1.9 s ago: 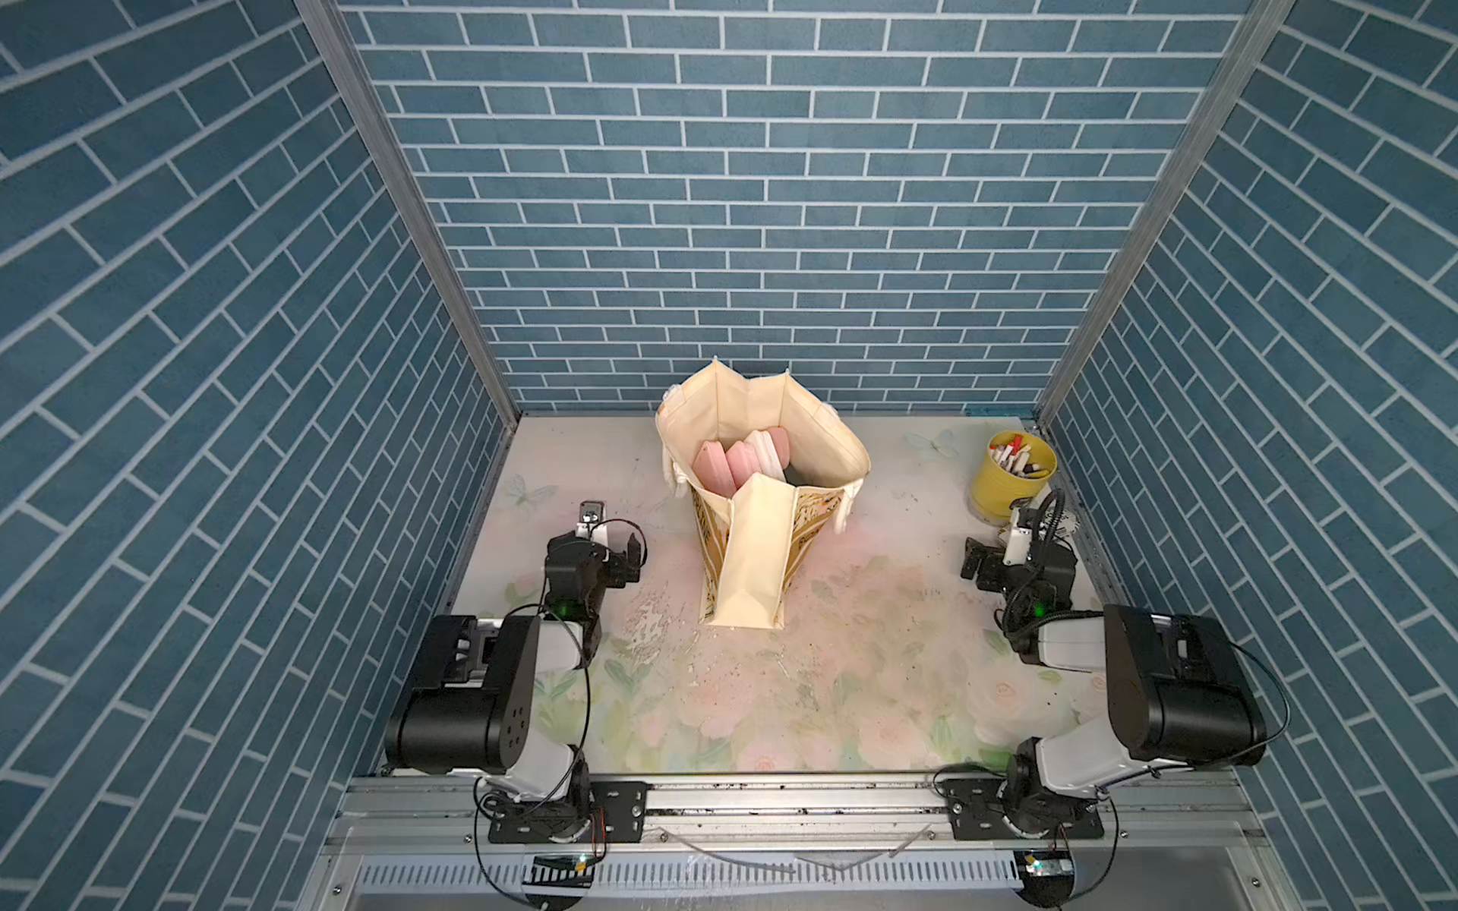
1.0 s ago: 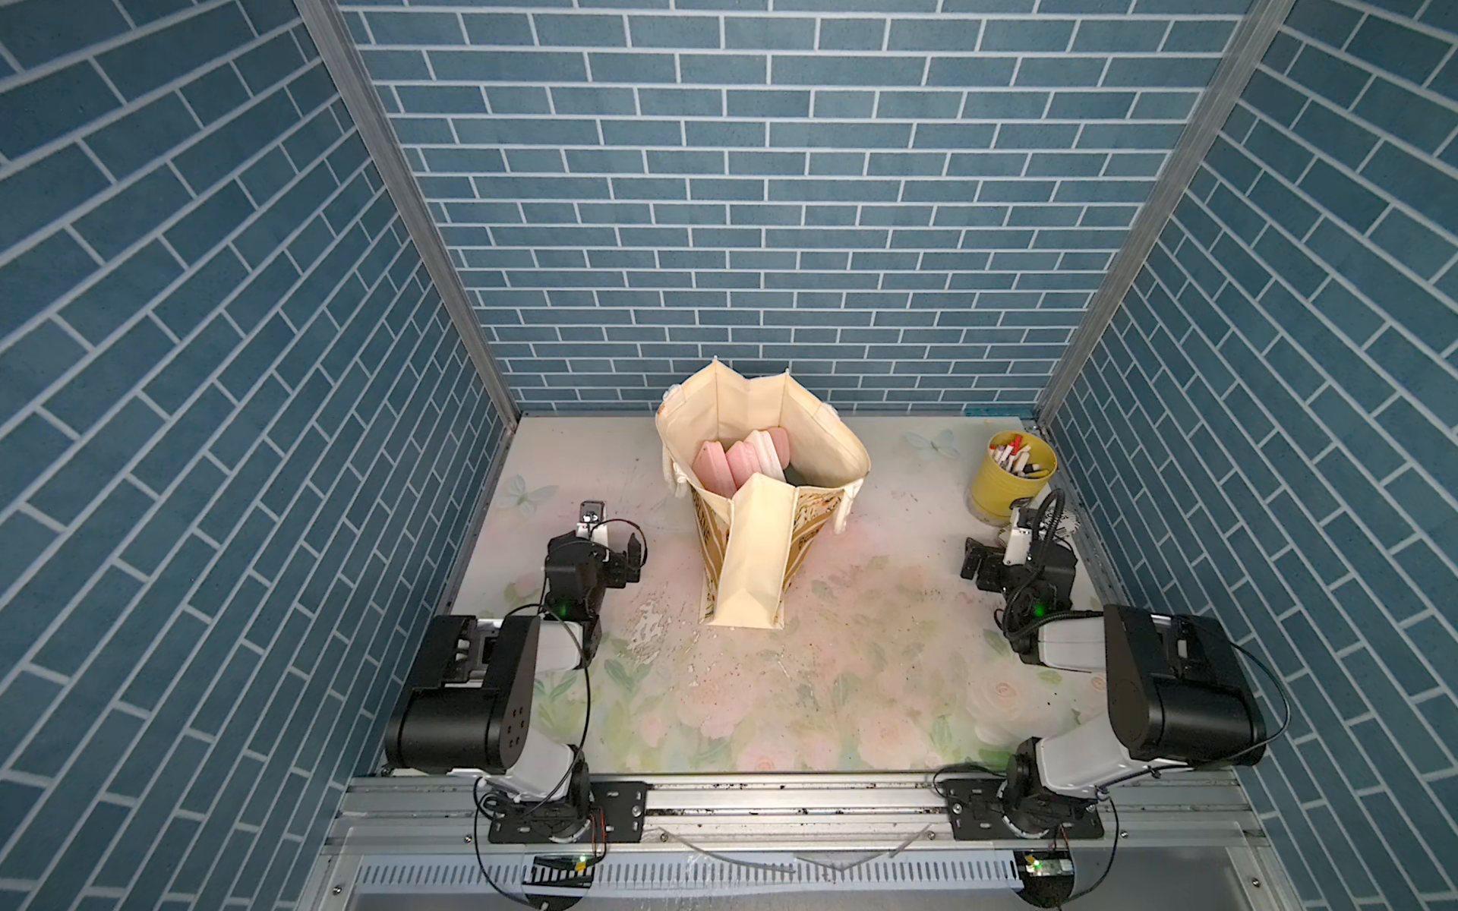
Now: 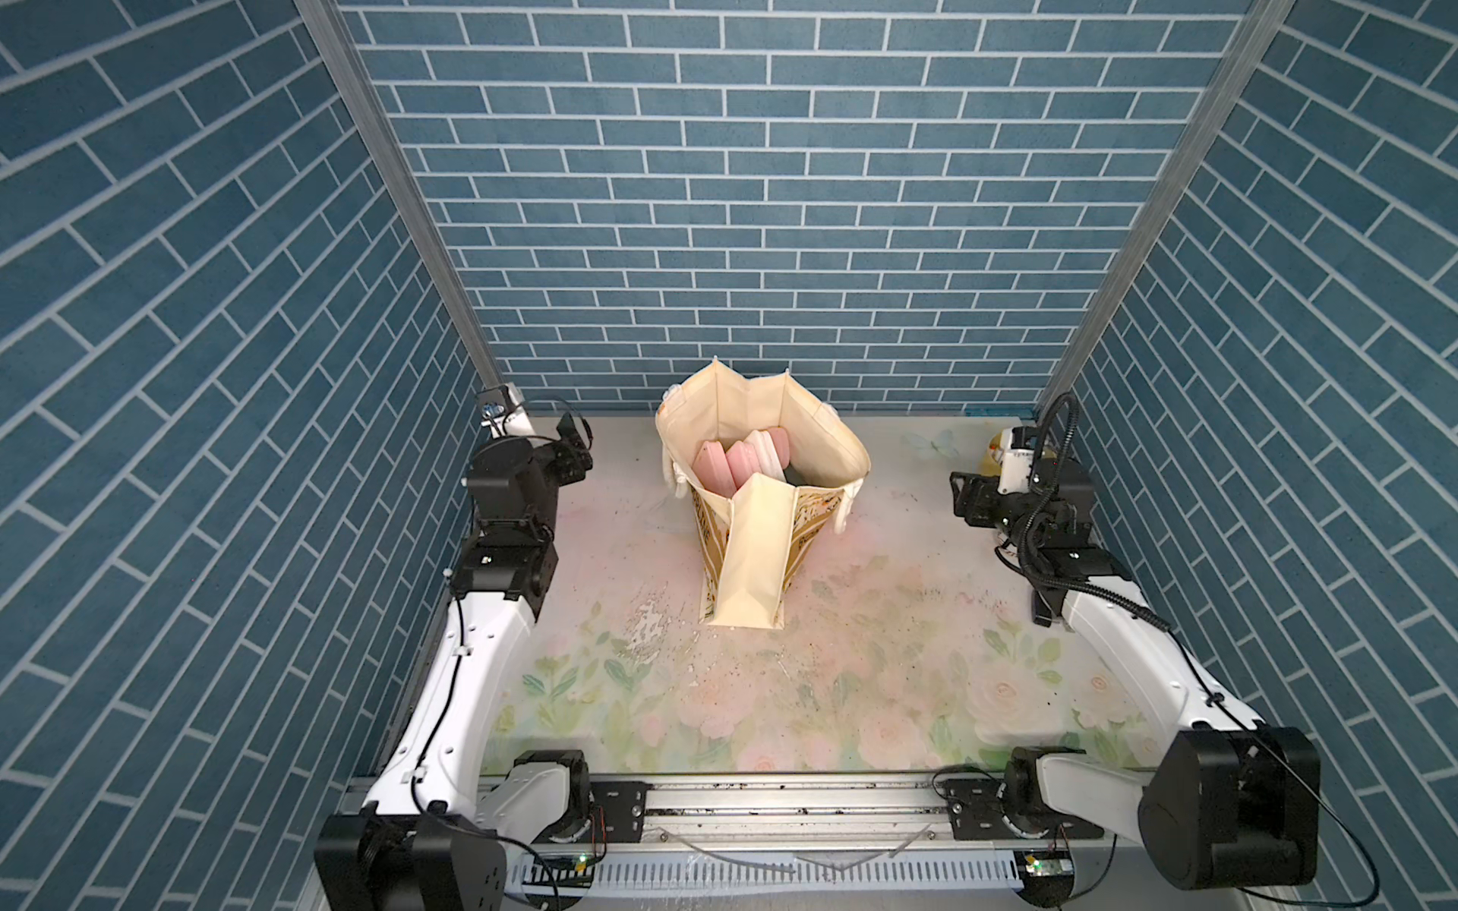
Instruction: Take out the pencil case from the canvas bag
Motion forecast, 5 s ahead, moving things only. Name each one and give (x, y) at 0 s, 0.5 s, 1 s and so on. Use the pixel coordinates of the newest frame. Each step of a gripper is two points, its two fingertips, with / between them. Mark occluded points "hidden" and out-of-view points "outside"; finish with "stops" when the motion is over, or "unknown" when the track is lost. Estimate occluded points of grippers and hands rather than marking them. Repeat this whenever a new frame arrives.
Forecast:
cream canvas bag: (759, 492) (759, 492) (758, 492) (756, 492) (747, 485) (736, 495) (741, 524) stops
pink pencil case: (715, 476) (715, 476) (715, 476) (715, 476) (713, 469) (709, 481) (719, 505) (726, 512) stops
pink pencil case: (743, 471) (743, 471) (743, 471) (743, 471) (738, 469) (734, 486) (741, 512) (744, 517) stops
white pencil case: (765, 465) (765, 465) (765, 465) (765, 465) (761, 465) (759, 485) (766, 510) (768, 517) (768, 519) hidden hidden
robot's left gripper: (518, 430)/(569, 417) (605, 437)/(636, 425) (635, 437)/(660, 421) (660, 433)/(677, 423) (682, 407)/(683, 407) (710, 409)/(712, 409) (727, 446)/(729, 446) (740, 449)/(741, 449) stops
robot's right gripper: (953, 476)/(989, 480) (896, 460)/(925, 467) (847, 468)/(871, 476) (835, 472)/(851, 477) (819, 483)/(829, 486) (781, 502)/(793, 505) (836, 520)/(862, 520) (801, 519)/(822, 520) (752, 499)/(772, 505) (731, 496)/(752, 504) (720, 492)/(741, 503)

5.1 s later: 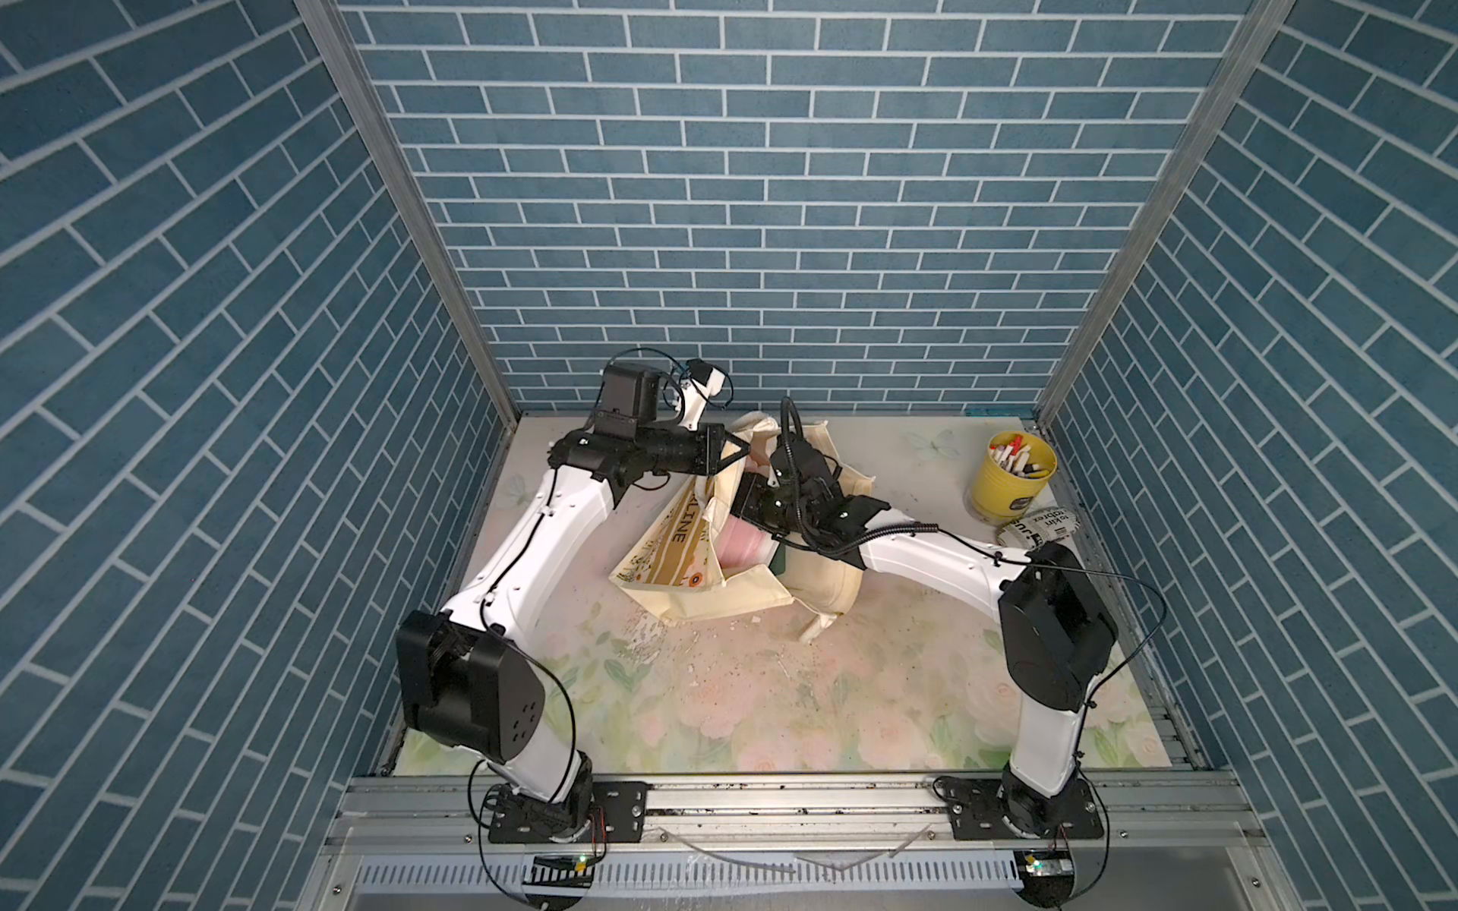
cream canvas bag: (740, 526) (740, 526) (740, 524) (739, 524) (735, 522) (722, 516) (711, 511) (704, 509) stops
pink pencil case: (734, 512) (734, 512) (734, 511) (732, 510) (740, 498) (772, 475) (795, 471) (805, 482) (816, 492) (814, 506) (809, 517)
pink pencil case: (747, 524) (747, 524) (747, 524) (745, 524) hidden (706, 506) (700, 505) (690, 504) (681, 504) stops
robot's left gripper: (748, 447)/(749, 447) (748, 447)/(749, 447) (746, 446)/(747, 446) (741, 442)/(742, 442) (728, 437)/(729, 437) (687, 427)/(688, 426) (655, 429)/(656, 429) (634, 432)/(635, 432) stops
robot's right gripper: (719, 491)/(737, 501) (715, 490)/(728, 498) (712, 495)/(727, 505) (715, 498)/(725, 504) (735, 486)/(747, 491) (760, 463)/(773, 466) (870, 430)/(885, 433) (896, 465)/(910, 470) (835, 469)/(845, 474) (808, 494)/(818, 500) (804, 500)/(817, 509)

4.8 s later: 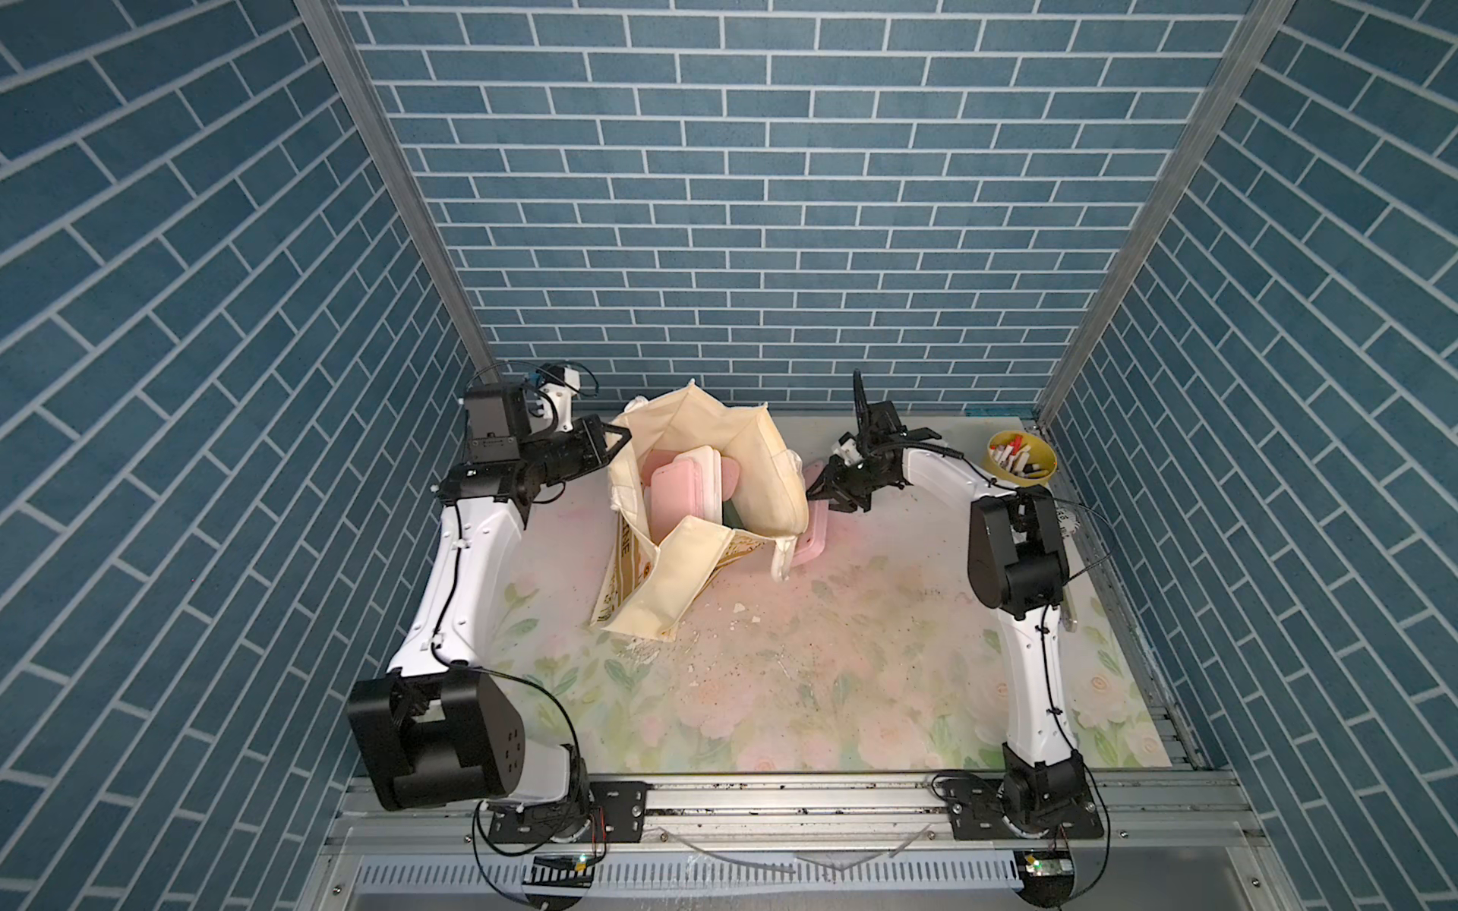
cream canvas bag: (695, 506) (695, 506) (697, 506) (698, 507) (700, 509) (703, 516) (706, 533) (704, 540) (706, 540) (708, 549) (713, 558)
pink pencil case: (677, 503) (677, 503) (678, 504) (680, 505) (682, 507) (685, 511) (695, 524) (699, 528) (708, 531) (713, 542) (720, 551)
white pencil case: (699, 492) (699, 492) (701, 493) (703, 494) (705, 495) (710, 500) (718, 515) (720, 519) (724, 522) hidden (736, 540)
robot's left gripper: (627, 433)/(628, 432) (628, 433)/(629, 432) (629, 432)/(630, 432) (634, 432)/(635, 432) (642, 432)/(643, 432) (652, 438)/(652, 437) (665, 454)/(666, 453) (671, 458)/(672, 458) (687, 454)/(688, 454) (698, 459)/(698, 459) (703, 470)/(703, 470)
robot's right gripper: (803, 499)/(812, 505) (809, 507)/(829, 519) (821, 488)/(844, 501) (830, 464)/(854, 473) (834, 435)/(860, 438) (765, 440)/(788, 435) (731, 469)/(753, 466) (728, 504)/(754, 505) (723, 499)/(746, 500) (693, 557)/(717, 545) (728, 531)/(755, 528)

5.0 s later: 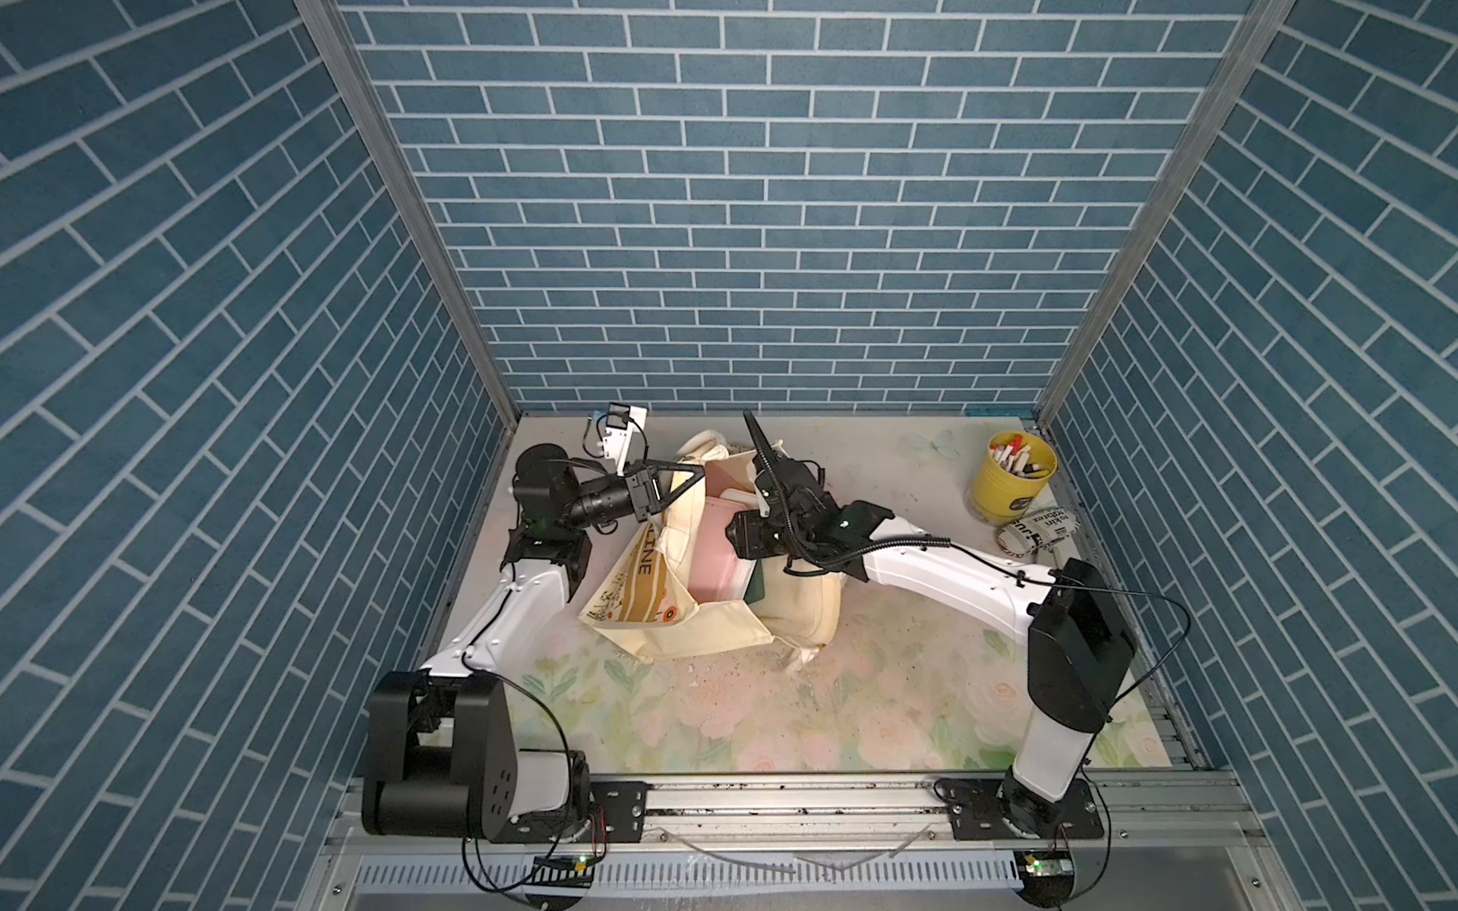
robot's right gripper: (728, 531)/(755, 528) (720, 531)/(747, 533) (723, 529)/(750, 535) (716, 532)/(741, 540) (714, 531)/(738, 538) (718, 534)/(743, 538) (724, 531)/(751, 533) (731, 519)/(757, 521) (718, 528)/(742, 533) (696, 519)/(715, 528) (687, 522)/(704, 530)

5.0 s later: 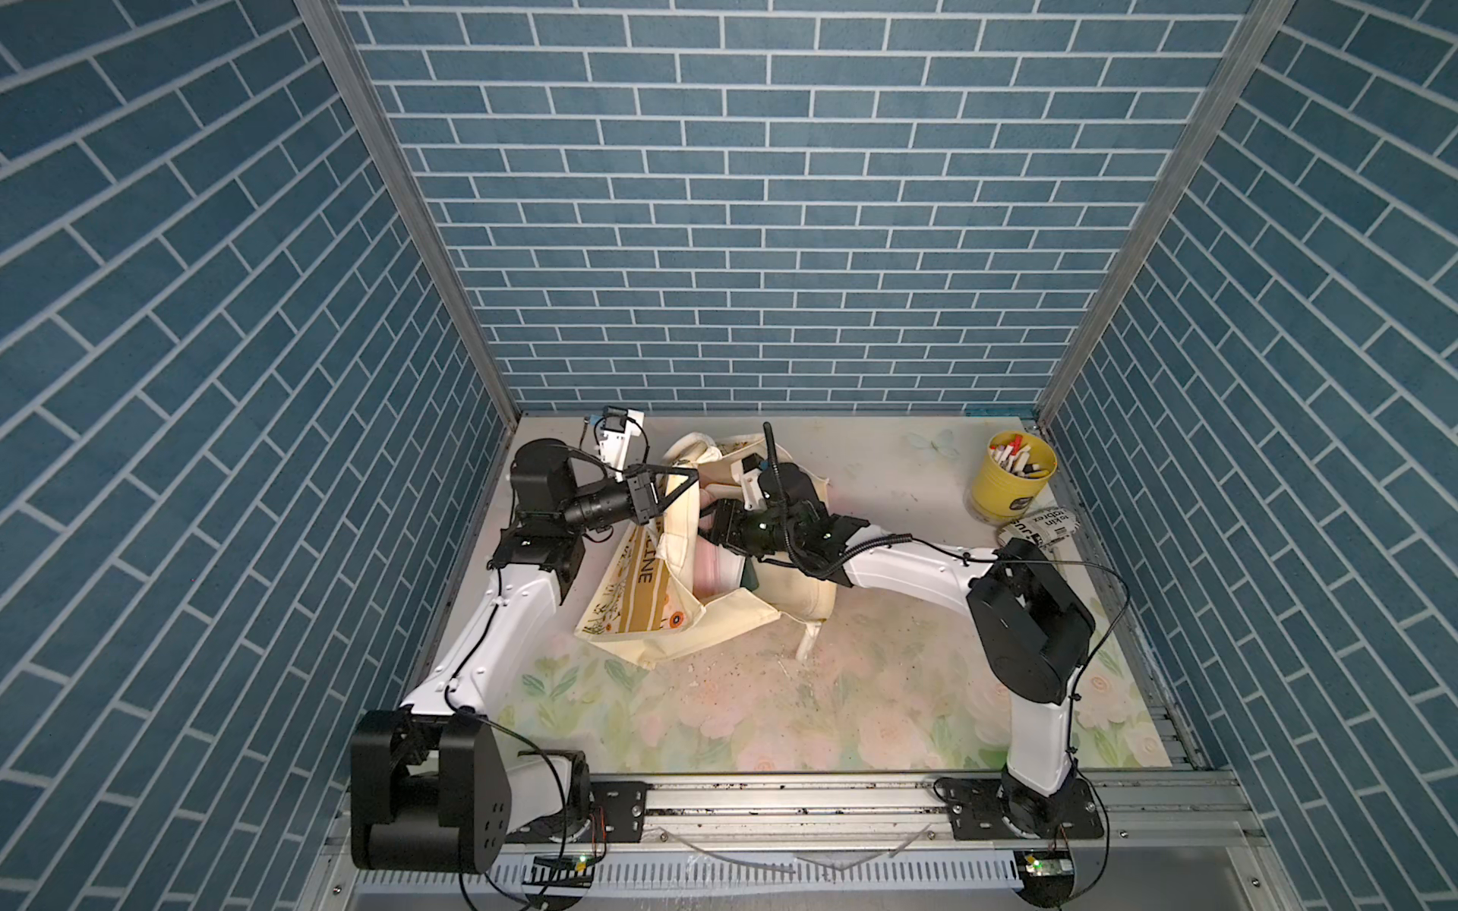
pink pencil case: (715, 544) (715, 544) (717, 539) (723, 530) (739, 515) (770, 492) (800, 469) (885, 461) (913, 487) (901, 483) (884, 473)
robot's left gripper: (697, 473)/(697, 474) (698, 472)/(698, 472) (698, 473)/(699, 473) (698, 470)/(699, 471) (697, 462)/(697, 462) (694, 453)/(695, 453) (694, 446)/(695, 446) (684, 441)/(685, 440) stops
robot's right gripper: (687, 522)/(704, 530) (686, 529)/(698, 535) (696, 522)/(706, 525) (714, 517)/(724, 519) (736, 492)/(746, 493) (751, 477)/(762, 476) (801, 440)/(812, 439) (895, 432)/(910, 435) (919, 457)/(933, 461) (900, 448)/(912, 453) (884, 447)/(895, 452)

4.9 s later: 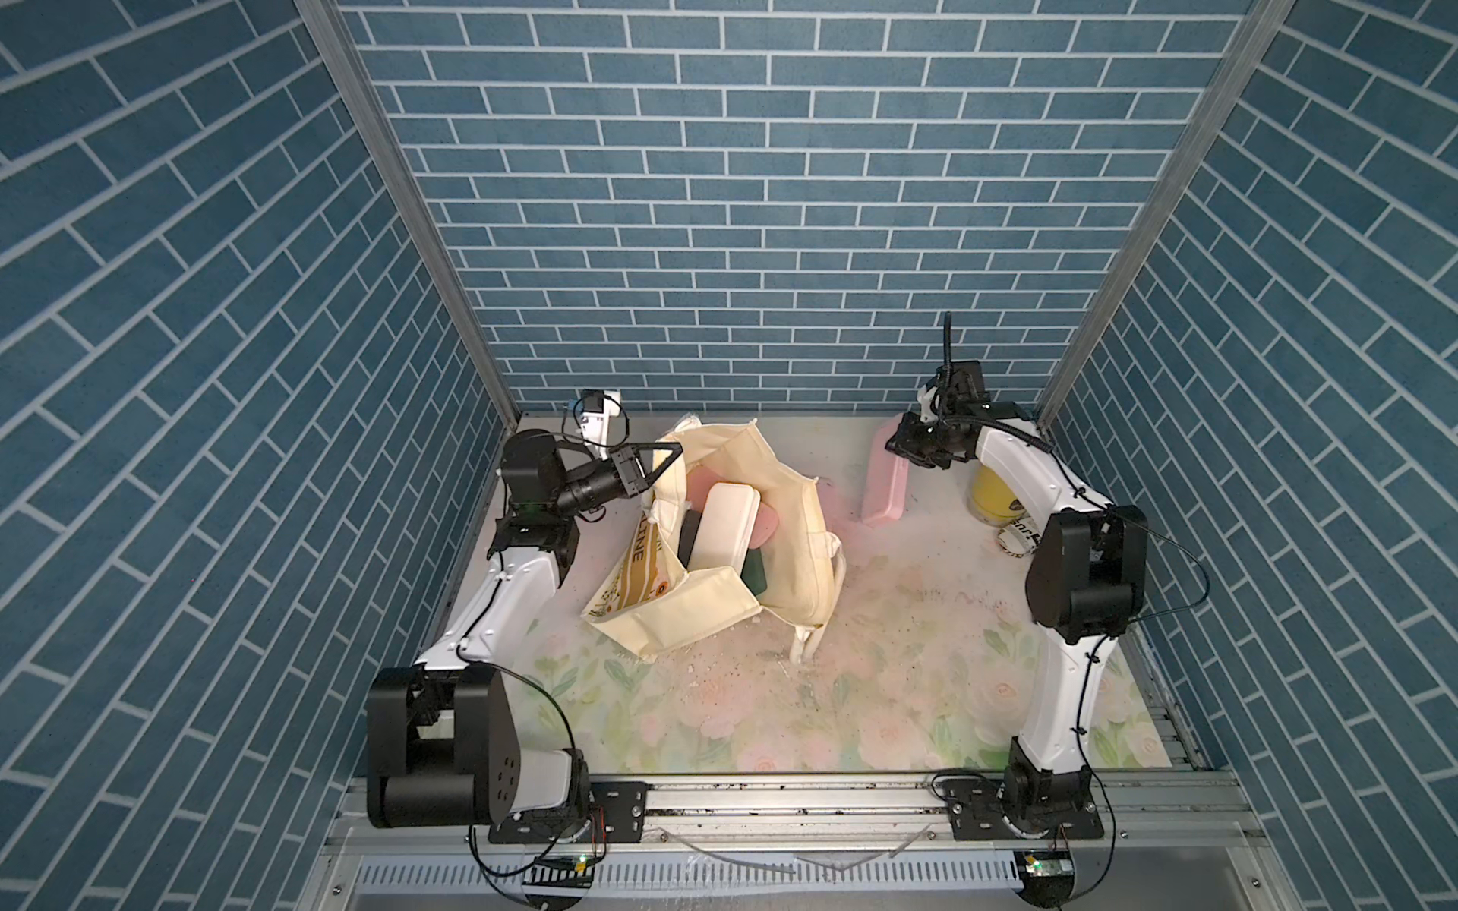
robot's right gripper: (886, 446)/(897, 451) (875, 453)/(885, 458) (867, 462)/(877, 467) (868, 465)/(881, 472) (871, 468)/(888, 476) (870, 469)/(887, 477) (872, 471)/(892, 481) (871, 469)/(891, 479) (854, 454)/(877, 461) (823, 438)/(844, 438) (744, 496)/(761, 479)

